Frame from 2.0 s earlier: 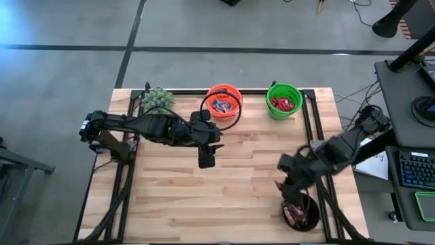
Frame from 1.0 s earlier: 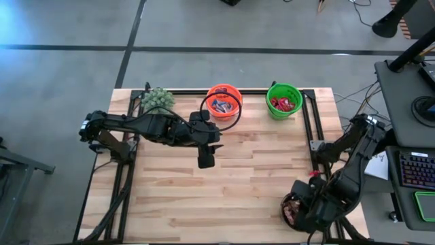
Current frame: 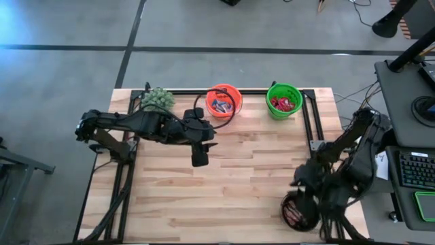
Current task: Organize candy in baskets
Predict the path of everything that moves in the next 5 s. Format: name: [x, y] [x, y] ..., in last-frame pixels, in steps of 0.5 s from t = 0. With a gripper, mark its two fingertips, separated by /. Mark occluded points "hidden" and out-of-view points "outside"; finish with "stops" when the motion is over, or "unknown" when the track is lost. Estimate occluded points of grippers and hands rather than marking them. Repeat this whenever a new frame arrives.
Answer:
robot's left gripper: [217, 133]/[218, 143] [193, 124]/[196, 133] [164, 114]/[166, 122] [144, 111]/[147, 118] [159, 125]/[161, 132] [168, 136]/[169, 143] [171, 143]/[170, 150] [172, 147]/[171, 154] stops
robot's right gripper: [289, 194]/[291, 188] [291, 167]/[292, 161] [293, 166]/[294, 159] [293, 164]/[294, 158] [294, 162]/[296, 156] [297, 160]/[297, 154] [300, 155]/[300, 149] [301, 149]/[301, 143] [300, 143]/[300, 136] [334, 162]/[328, 154] [359, 195]/[350, 190]

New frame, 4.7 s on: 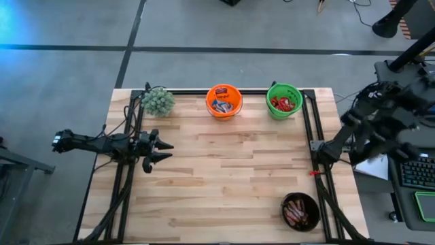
robot's right gripper: [352, 175]/[344, 168] [351, 200]/[342, 196] [336, 199]/[329, 195] [332, 195]/[324, 191] [323, 200]/[316, 196] [312, 201]/[306, 197] [299, 192]/[294, 187] stops

